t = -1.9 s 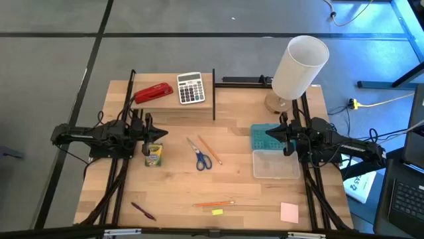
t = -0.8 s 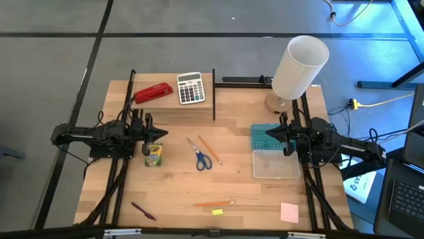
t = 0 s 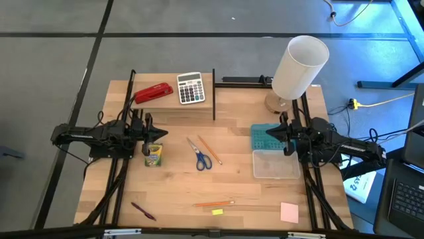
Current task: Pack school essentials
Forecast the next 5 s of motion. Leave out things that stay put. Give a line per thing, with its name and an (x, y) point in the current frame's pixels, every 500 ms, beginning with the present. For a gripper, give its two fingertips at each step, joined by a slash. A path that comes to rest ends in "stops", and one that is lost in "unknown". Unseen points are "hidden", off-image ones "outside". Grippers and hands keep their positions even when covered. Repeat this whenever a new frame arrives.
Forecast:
robot's left gripper: (168, 133)/(168, 133) (168, 133)/(168, 133) (168, 133)/(168, 133) (163, 127)/(163, 127) (164, 126)/(164, 126) (157, 146)/(157, 146) stops
robot's right gripper: (266, 132)/(266, 131) (269, 128)/(269, 128) (272, 108)/(272, 108) (258, 101)/(258, 101) (257, 114)/(257, 114) (252, 133)/(252, 133) (242, 140)/(243, 138) (224, 154)/(225, 150) (213, 158)/(213, 153) (209, 163)/(209, 158) (206, 159)/(206, 154)

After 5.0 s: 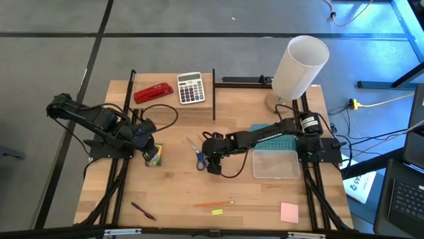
blue-handled scissors: (200, 155) (200, 155) (200, 155) (199, 157) (197, 159) (197, 159) (201, 160) (209, 158) (224, 153) (239, 148) (261, 154)
robot's left gripper: (156, 148)/(156, 148) (156, 148)/(156, 148) (157, 148)/(157, 148) (157, 148)/(157, 148) (157, 148)/(157, 148) (157, 148)/(157, 148) (157, 148)/(157, 148) (158, 149)/(158, 149) (160, 148)/(160, 148) (168, 147)/(168, 147) (173, 145)/(173, 145)
robot's right gripper: (206, 159)/(206, 154) (206, 159)/(206, 155) (206, 161)/(207, 156) (206, 161)/(207, 156) (207, 159)/(207, 158) (207, 159)/(207, 158) (209, 159)/(209, 158) (213, 155)/(214, 154) (230, 146)/(230, 145) (250, 146)/(250, 145) (271, 152)/(272, 151)

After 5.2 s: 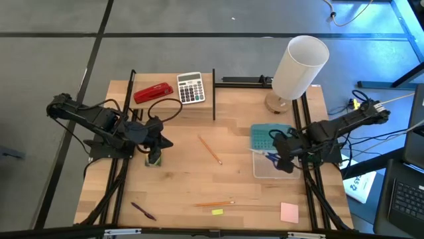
blue-handled scissors: (270, 157) (276, 159) (276, 161) (270, 163) (263, 165) stops
clear pencil case with teal lid: (274, 151) (274, 151) (274, 151) (270, 152) (262, 152) (259, 153) stops
robot's left gripper: (173, 145)/(173, 145) (178, 147)/(178, 147) (178, 146)/(178, 146) (178, 146)/(178, 146) (178, 146)/(178, 146) (178, 146)/(178, 146) (178, 146)/(178, 146) (178, 146)/(178, 146) (168, 150)/(168, 150) (156, 159)/(156, 159) (152, 162)/(152, 162)
robot's right gripper: (279, 155)/(280, 154) (288, 158)/(288, 157) (287, 159)/(288, 158) (281, 162)/(281, 161) (270, 163)/(271, 162) (268, 163)/(268, 161) (267, 163)/(268, 160) (257, 162)/(258, 159) (243, 141)/(243, 138) (232, 141)/(232, 138) (229, 138)/(229, 135)

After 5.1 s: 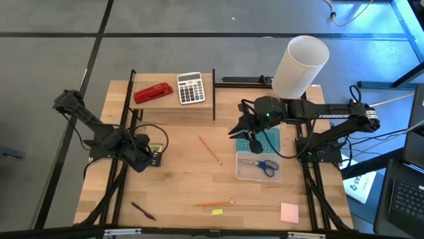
robot's left gripper: (152, 162)/(152, 162) (153, 160)/(153, 160) (152, 159)/(152, 159) (149, 159)/(152, 159) (145, 159)/(156, 160) (144, 159)/(161, 160) stops

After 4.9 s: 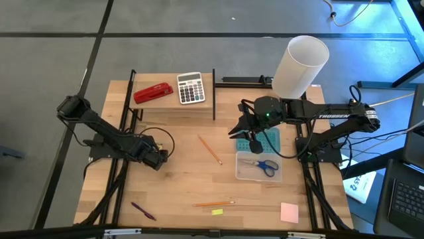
yellow and green crayon box: (154, 155) (154, 155) (154, 155) (154, 155) (154, 155) (156, 154) (161, 154) (174, 153) (187, 152) (195, 155) (195, 157)
robot's left gripper: (146, 157)/(162, 158) (147, 157)/(163, 157) (148, 156)/(163, 157) (148, 156)/(161, 157) (148, 156)/(160, 157) (150, 157)/(162, 160) (156, 159)/(165, 165) (170, 152)/(175, 162) (183, 147)/(185, 160) (191, 151)/(192, 163) (191, 152)/(192, 164)

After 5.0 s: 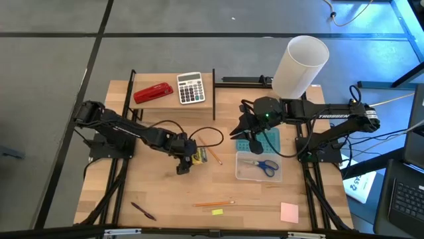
robot's left gripper: (191, 152)/(192, 164) (191, 152)/(192, 165) (191, 152)/(192, 165) (193, 155)/(194, 167) (192, 156)/(193, 169) (191, 155)/(192, 170) (190, 151)/(192, 167) (183, 144)/(186, 160) (173, 135)/(178, 151) (170, 134)/(175, 150) (169, 134)/(175, 150)
robot's right gripper: (231, 139)/(230, 136) (232, 142)/(231, 138) (232, 142)/(231, 138) (232, 141)/(231, 138) (231, 141)/(231, 138) (231, 141)/(230, 138) (231, 141)/(230, 138) (231, 141)/(230, 138) (227, 139)/(226, 135) (224, 135)/(224, 132) (222, 134)/(222, 122)

